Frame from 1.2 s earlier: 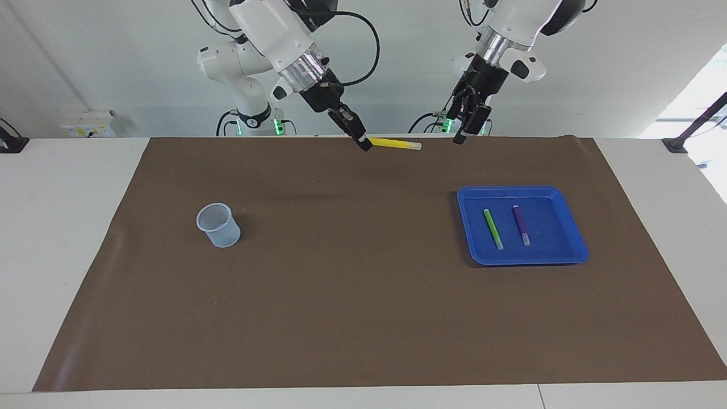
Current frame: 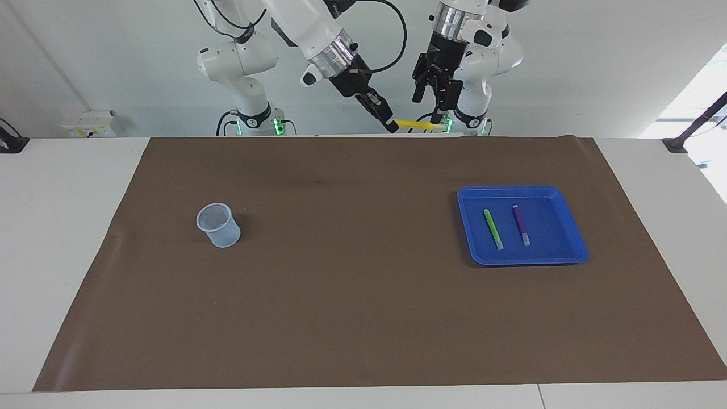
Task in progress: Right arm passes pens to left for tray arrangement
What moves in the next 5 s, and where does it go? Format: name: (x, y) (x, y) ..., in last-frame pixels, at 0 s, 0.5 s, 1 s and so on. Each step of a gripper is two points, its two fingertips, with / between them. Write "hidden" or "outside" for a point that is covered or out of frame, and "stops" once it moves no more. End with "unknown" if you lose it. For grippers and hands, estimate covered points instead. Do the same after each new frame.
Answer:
yellow pen: (419, 125) (426, 120) (428, 118) (428, 118) (428, 118) (430, 118) (450, 124) (495, 143) (535, 169) (549, 204) (552, 222)
robot's left gripper: (435, 122)/(417, 102) (432, 129)/(415, 110) (428, 130)/(416, 116) (428, 129)/(417, 116) (423, 125)/(420, 122) (427, 126)/(424, 122) (438, 129)/(435, 126) (491, 148)/(491, 144) (530, 171)/(534, 169) (544, 205)/(550, 204) (548, 222)/(553, 221)
robot's right gripper: (394, 129)/(397, 131) (402, 122)/(405, 124) (402, 122)/(405, 124) (402, 122)/(405, 124) (403, 123)/(406, 125) (400, 122)/(407, 126) (358, 137)/(380, 144) (290, 167)/(314, 174) (243, 175)/(275, 180) (195, 167)/(234, 171) (169, 158)/(210, 164)

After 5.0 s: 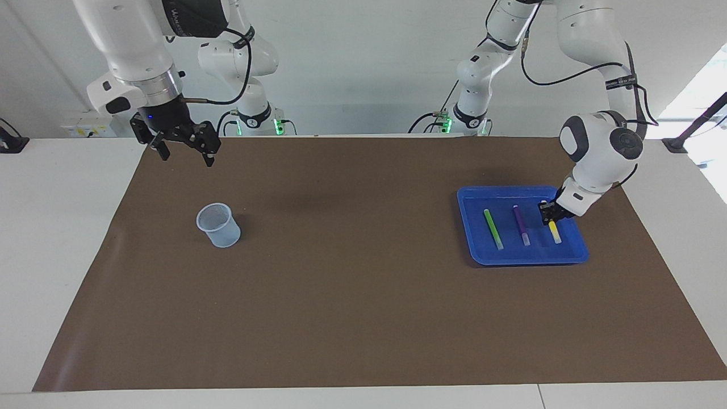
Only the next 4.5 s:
robot's left gripper: (548, 222)/(553, 221) (546, 222)/(551, 222) (540, 221)/(563, 219) (539, 221)/(567, 218) (544, 222)/(573, 220) (544, 224)/(574, 222) (531, 224)/(562, 223) (510, 183)/(546, 181) (523, 144)/(558, 142) (523, 149)/(559, 147)

